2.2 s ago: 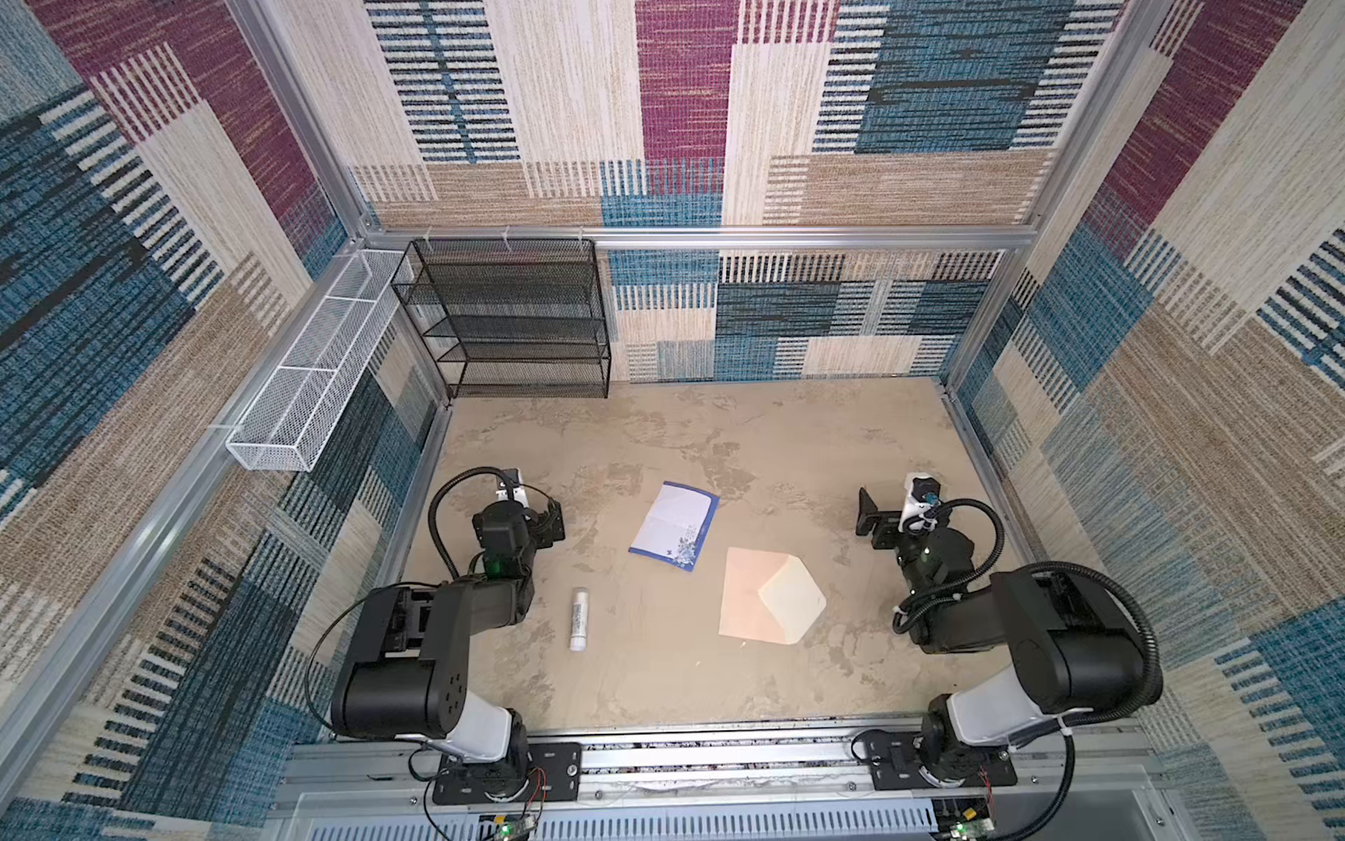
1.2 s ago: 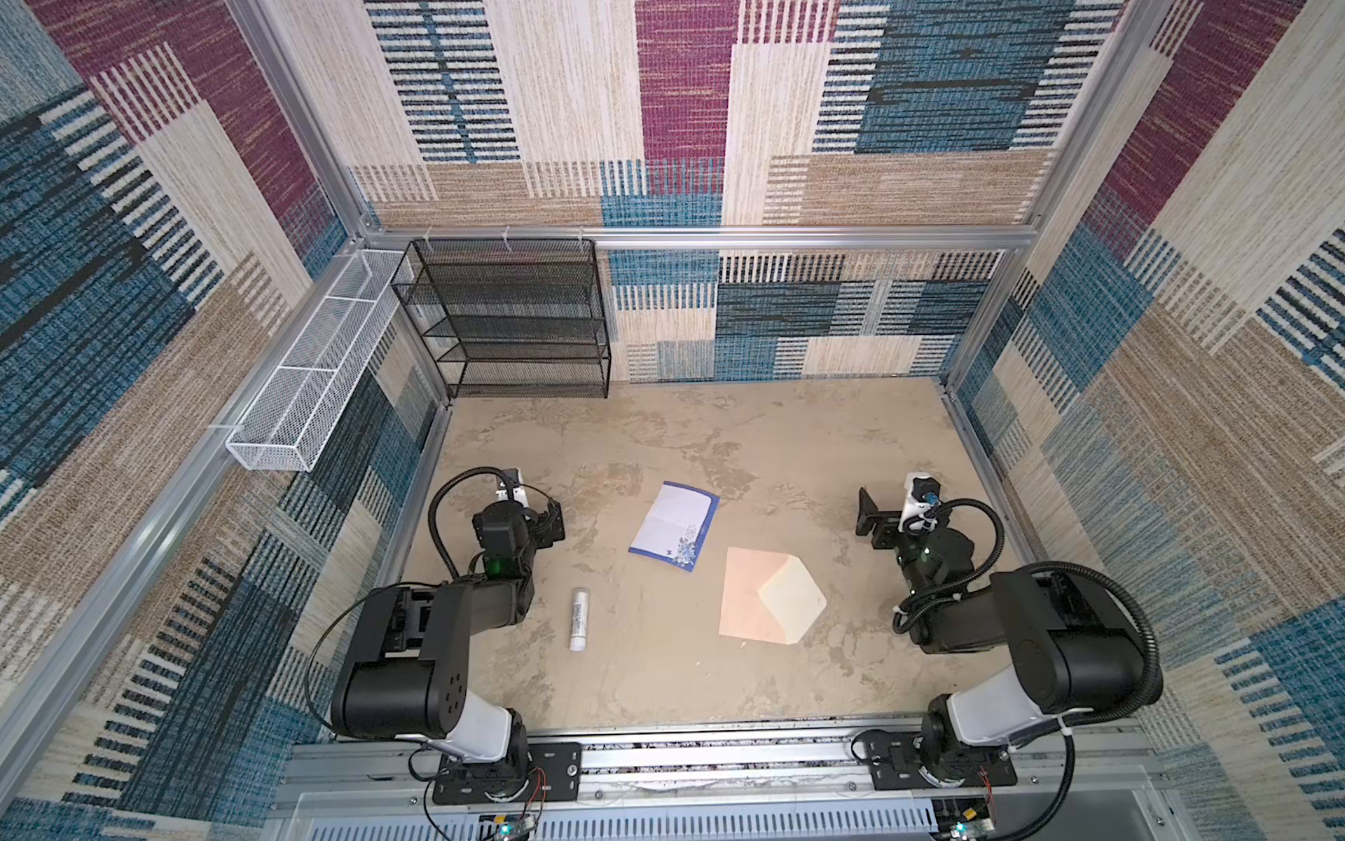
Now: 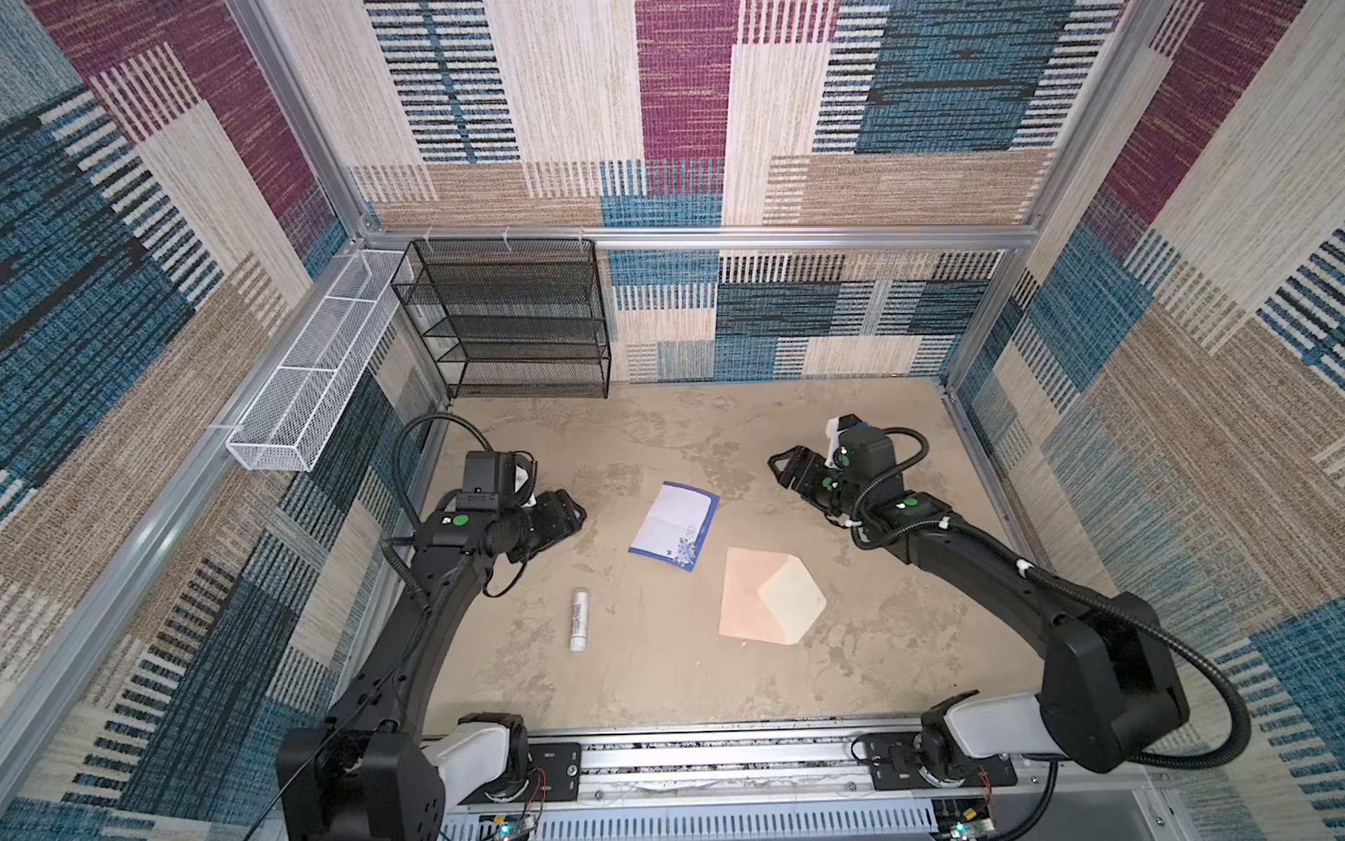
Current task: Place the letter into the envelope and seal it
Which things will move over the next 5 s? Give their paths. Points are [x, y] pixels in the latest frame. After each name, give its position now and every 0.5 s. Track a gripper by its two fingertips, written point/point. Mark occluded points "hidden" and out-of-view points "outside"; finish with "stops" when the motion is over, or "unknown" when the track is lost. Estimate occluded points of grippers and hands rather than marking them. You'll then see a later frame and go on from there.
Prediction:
blue-bordered letter paper: [675, 526] [675, 526] [675, 526] [675, 526] [677, 521] [679, 517] [680, 518] [681, 519] [681, 517] [676, 497] [670, 466]
robot's left gripper: [556, 534]/[586, 515] [588, 566]/[613, 540] [615, 570]/[639, 543] [636, 579]/[659, 550] [653, 564]/[671, 536] [662, 556]/[672, 538] [662, 549]/[669, 537] [658, 547]/[665, 536] [661, 538]/[662, 537] [663, 507]/[663, 507] [664, 455]/[664, 455]
robot's right gripper: [770, 462]/[796, 480] [701, 480]/[712, 488] [692, 495]/[694, 496] [688, 502]/[689, 502] [703, 520]/[703, 521] [704, 520]/[704, 521] [705, 522]/[705, 522] [705, 522]/[706, 522] [705, 516]/[706, 517] [702, 469]/[715, 484] [721, 457]/[728, 483]

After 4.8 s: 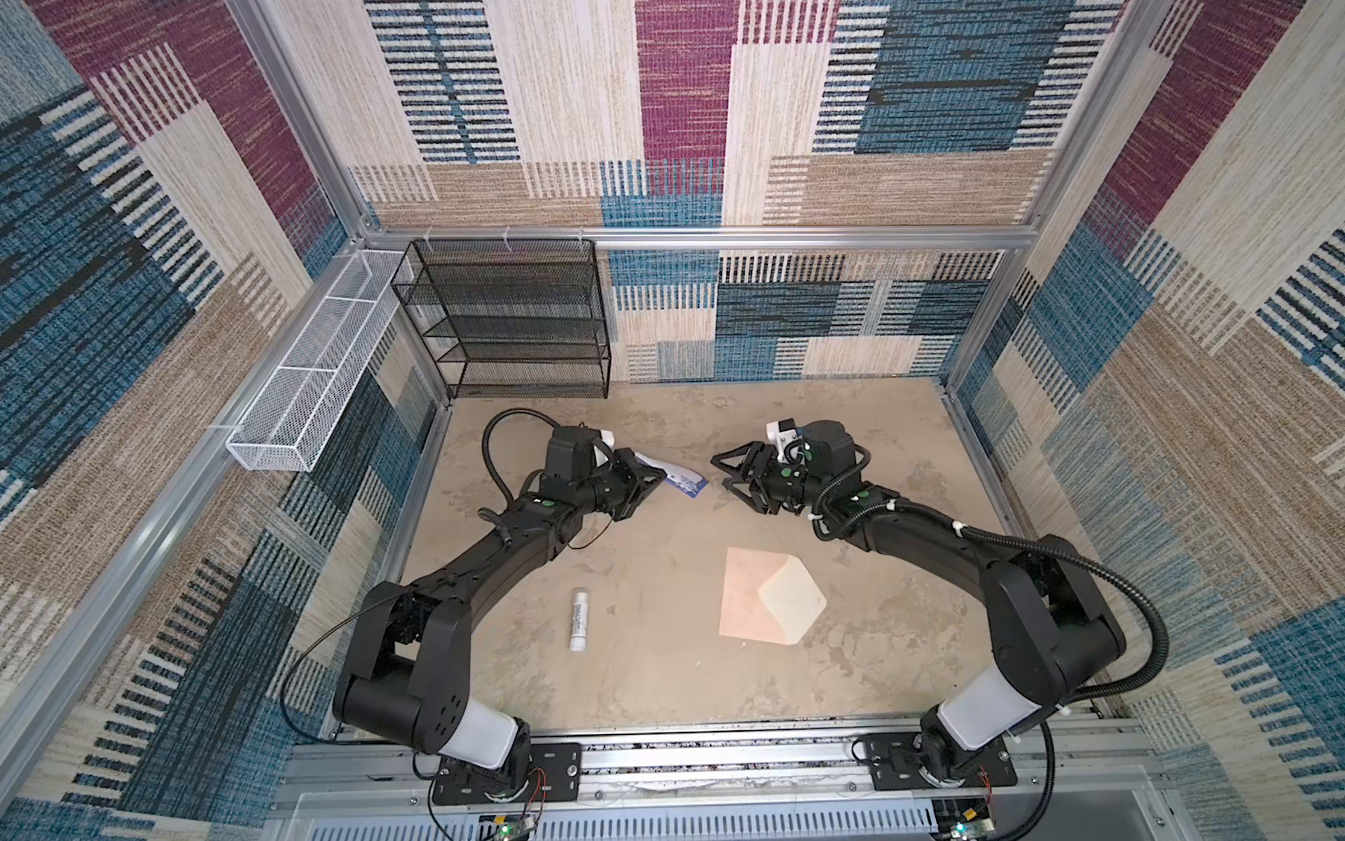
blue-bordered letter paper: [668, 473] [673, 455] [685, 453] [703, 451] [715, 442] [712, 428] [722, 447] [715, 472] [704, 495] [694, 507] [684, 516]
robot's left gripper: [665, 472]/[665, 472] [668, 448]/[668, 448] [684, 452]/[684, 451] [685, 455]/[685, 454] [647, 486]/[663, 461] [590, 505]/[614, 486] [572, 496]/[602, 491] [594, 473]/[624, 490] [612, 470]/[640, 503] [628, 481]/[651, 521] [639, 491]/[658, 528]
robot's right gripper: [714, 460]/[725, 481] [716, 449]/[719, 478] [709, 450]/[708, 471] [705, 458]/[705, 459] [715, 451]/[715, 452] [711, 432]/[712, 432] [730, 466]/[730, 466] [738, 496]/[739, 496] [739, 514]/[739, 513] [730, 522]/[730, 521] [726, 526]/[726, 526]

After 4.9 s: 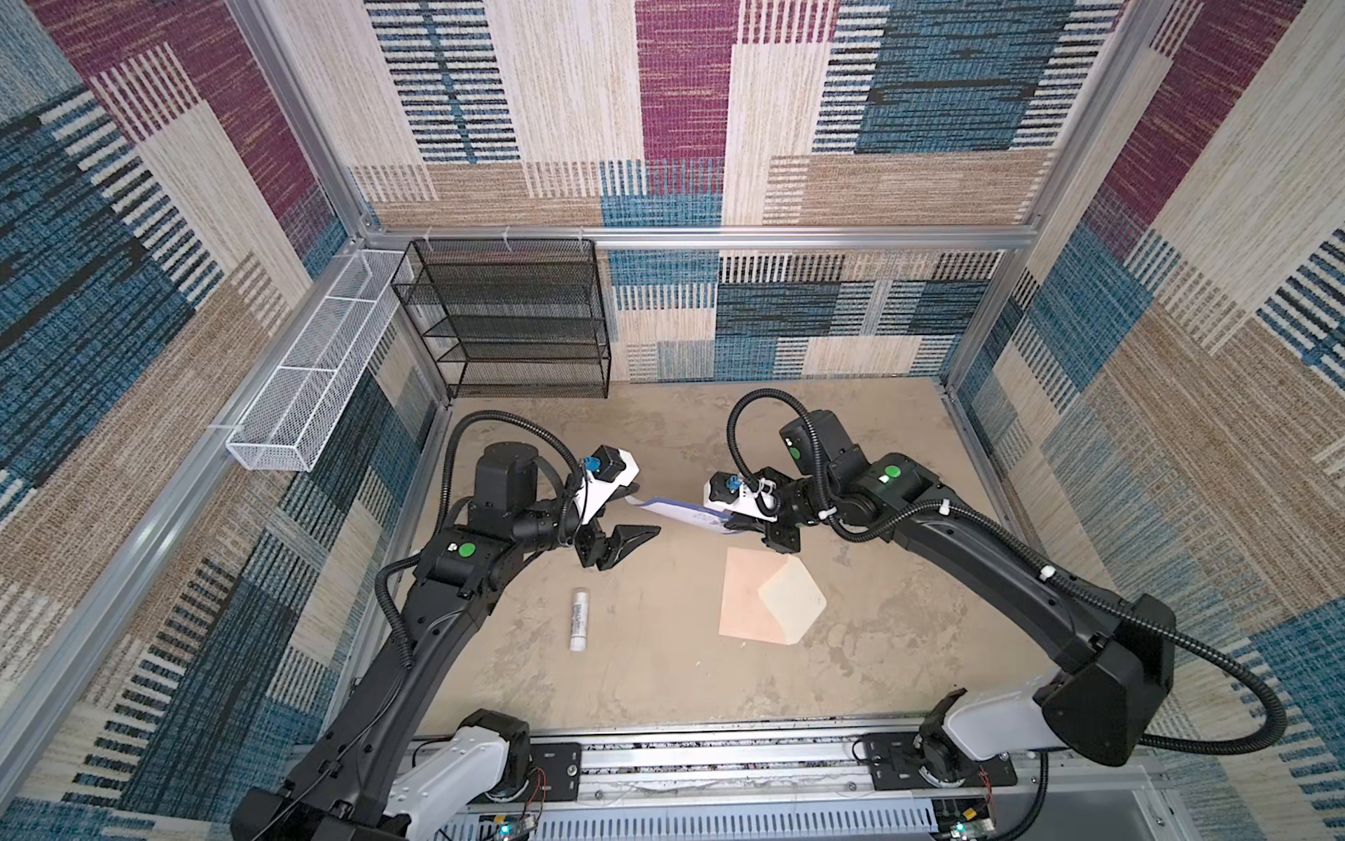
blue-bordered letter paper: [685, 515] [681, 521] [681, 525] [682, 517] [680, 495] [685, 484] [694, 482] [693, 483] [684, 485] [678, 485] [693, 478]
robot's left gripper: [637, 489]/[657, 529] [646, 502]/[659, 531] [650, 523]/[653, 529] [643, 518]/[644, 518] [642, 494]/[642, 495] [653, 484]/[653, 484] [660, 483]/[660, 483] [657, 479]/[657, 479] [650, 476]/[650, 476] [641, 476]/[659, 481] [578, 448]/[606, 458]
robot's right gripper: [727, 526]/[727, 525] [726, 532]/[726, 531] [724, 537]/[724, 534] [730, 550]/[731, 515] [745, 517]/[755, 485] [750, 513]/[757, 484] [743, 497]/[747, 472] [734, 474]/[735, 466] [728, 466]/[728, 466] [707, 472]/[708, 472] [724, 479]/[724, 479]

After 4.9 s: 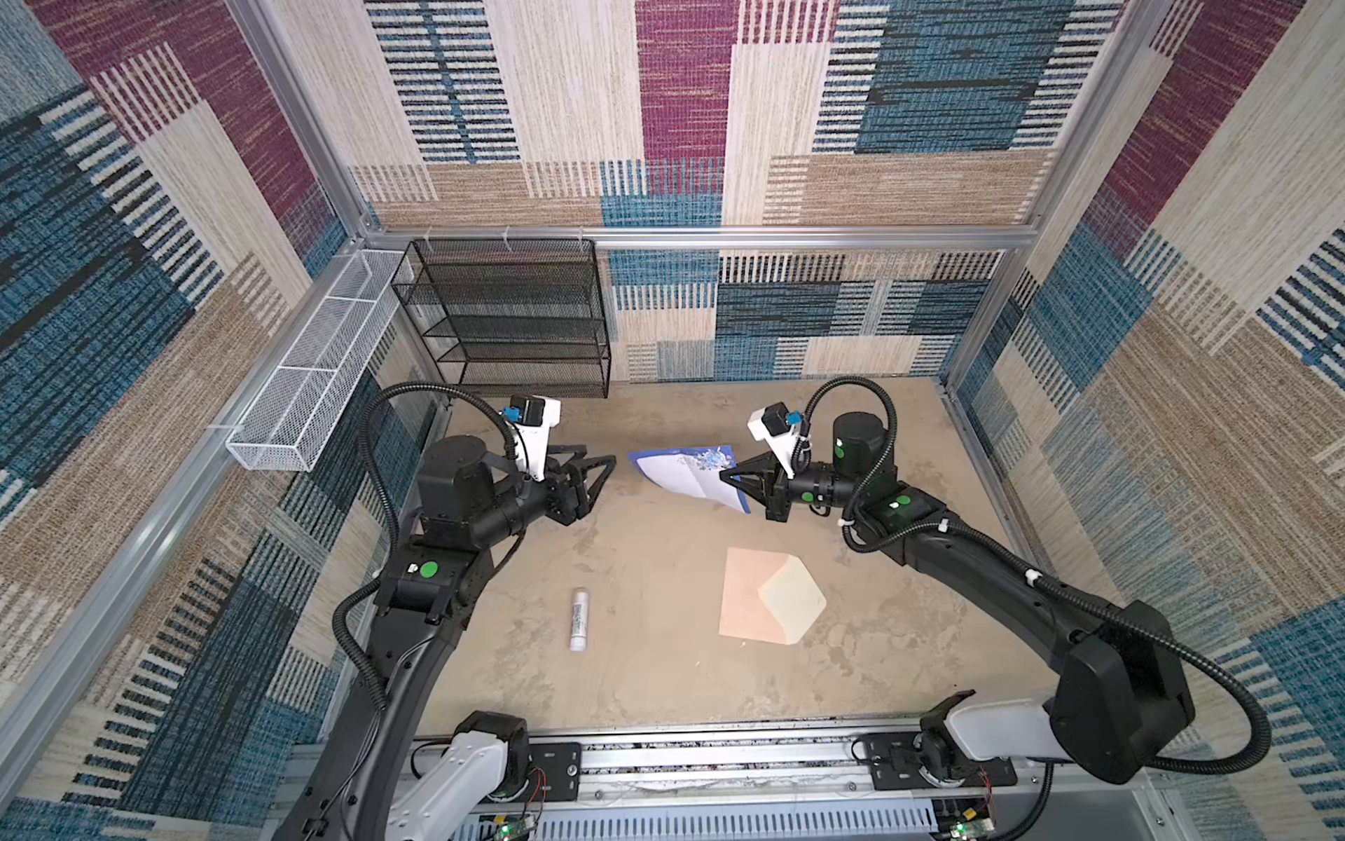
blue-bordered letter paper: [691, 475] [700, 496] [697, 500] [700, 503] [706, 509] [708, 509] [706, 510] [691, 516] [678, 535] [681, 547] [681, 551]
robot's left gripper: [585, 449]/[612, 459] [573, 473]/[598, 485] [634, 484]/[651, 503] [655, 483]/[670, 504] [662, 475]/[676, 495] [675, 483]/[680, 493] [679, 490]/[679, 491] [664, 497]/[664, 498] [659, 519]/[659, 519] [667, 530]/[667, 531] [669, 533]/[669, 533]
robot's right gripper: [721, 475]/[722, 475] [735, 492]/[735, 492] [727, 489]/[727, 488] [718, 487]/[718, 486] [715, 497]/[715, 496] [713, 497]/[713, 497] [714, 502]/[713, 494] [727, 507]/[732, 479] [732, 525]/[736, 484] [699, 542]/[698, 498] [686, 533]/[687, 507]

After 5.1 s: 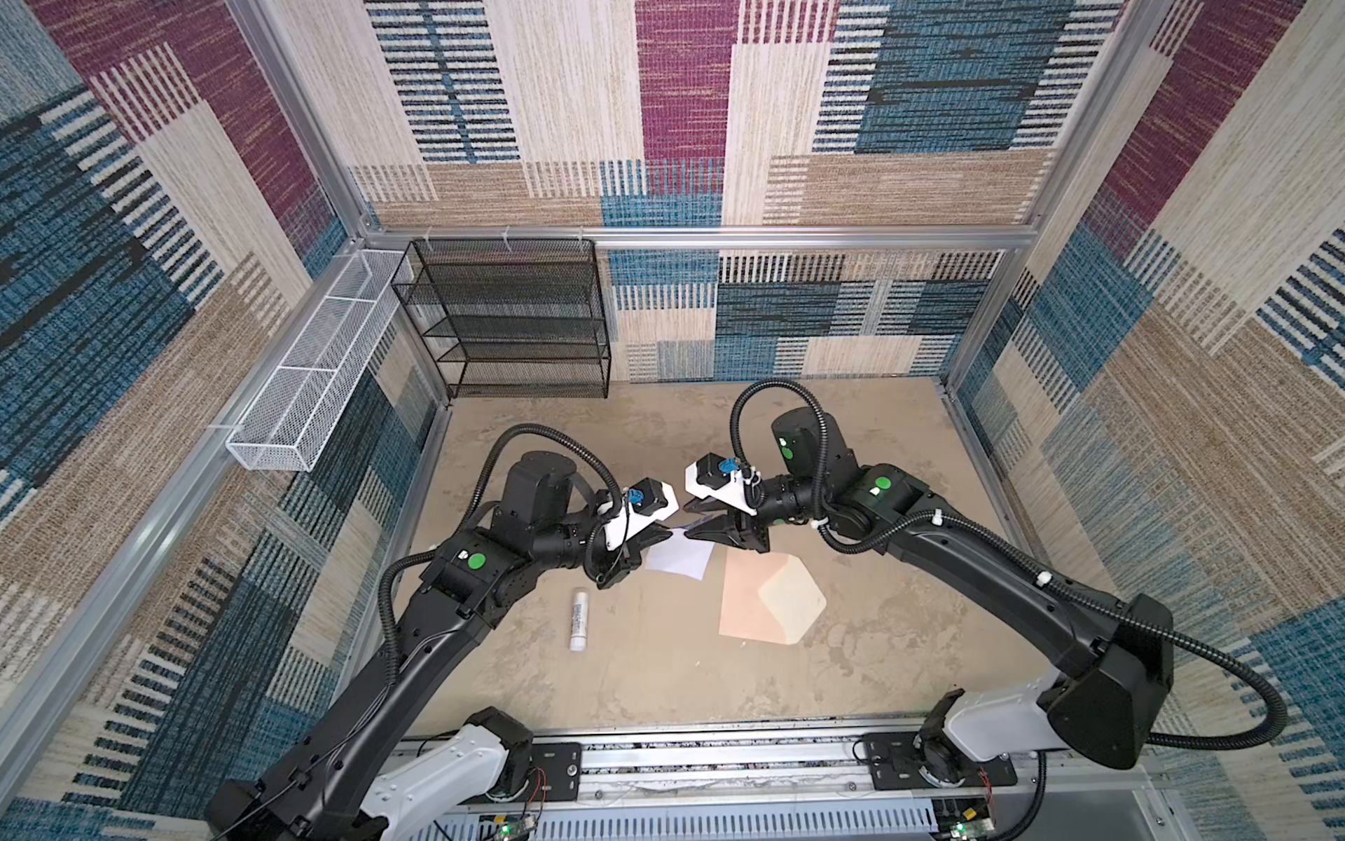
robot's left gripper: [669, 533]/[669, 533] [666, 518]/[676, 548] [674, 531]/[681, 555] [686, 535]/[687, 537] [689, 536]/[689, 536] [689, 540]/[690, 542] [682, 546]/[682, 546] [676, 551]/[678, 559] [673, 559]/[674, 563] [671, 568]/[671, 568] [667, 567]/[669, 573]
robot's right gripper: [686, 534]/[686, 511] [690, 537]/[690, 536] [701, 543]/[701, 542] [707, 548]/[707, 547] [713, 541]/[713, 540] [716, 535]/[716, 534] stops

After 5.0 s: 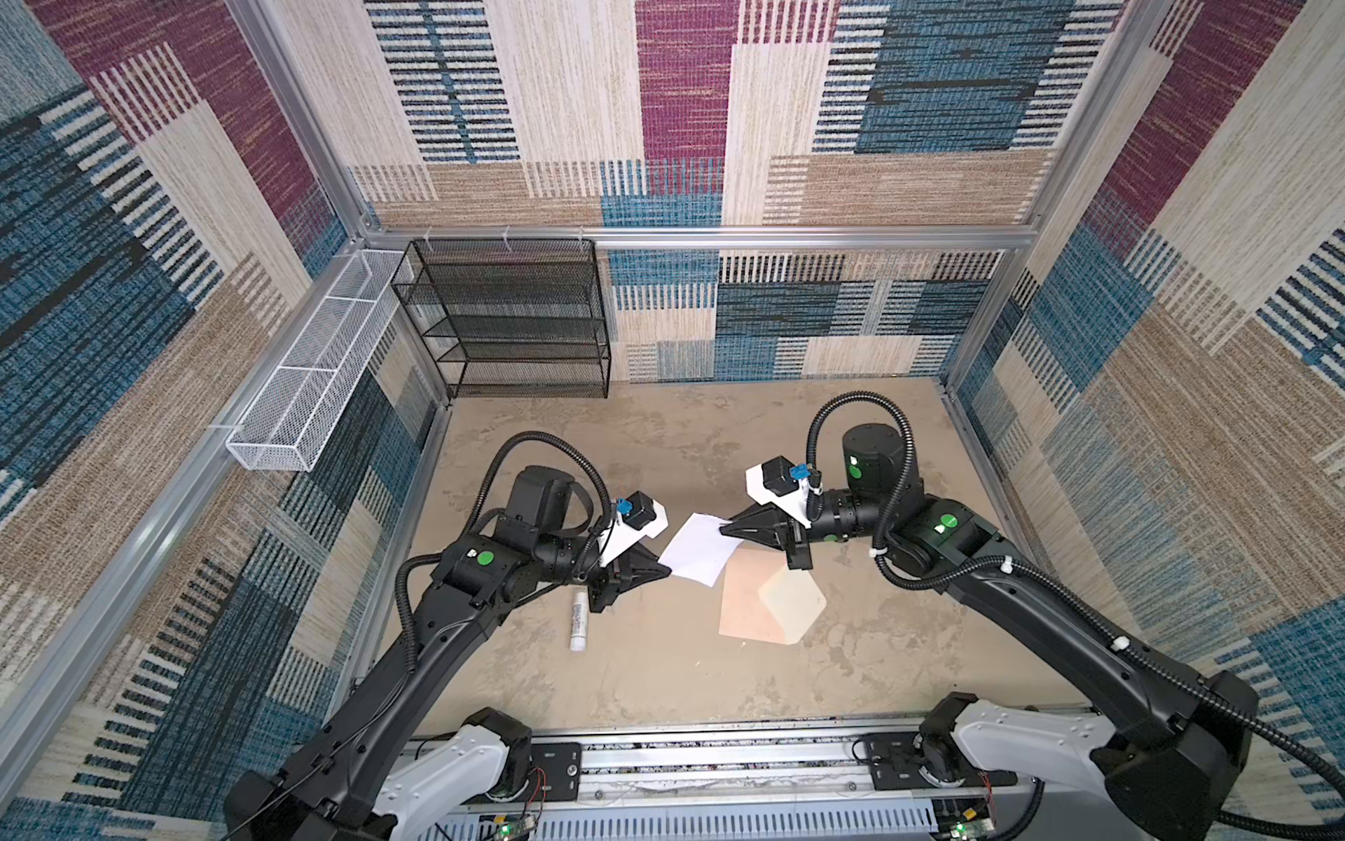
blue-bordered letter paper: [700, 549] [700, 547] [682, 521] [668, 507] [656, 499] [640, 498] [630, 504] stops
robot's left gripper: [667, 567]/[669, 573] [669, 570]/[669, 571] [657, 555]/[657, 555] [636, 520]/[636, 520] [642, 517]/[642, 517] [631, 518]/[631, 518] [624, 527]/[624, 527] [605, 532]/[621, 523] [588, 515]/[615, 503] [628, 543]/[656, 535] [660, 590]/[687, 581]
robot's right gripper: [722, 529]/[722, 528] [723, 536]/[723, 530] [725, 546]/[733, 489] [733, 520]/[754, 471] [739, 501]/[769, 473] [756, 499]/[791, 481] [765, 500]/[803, 489] [763, 496]/[801, 486] [785, 499]/[823, 501] [803, 542]/[834, 558] [804, 577]/[834, 597]

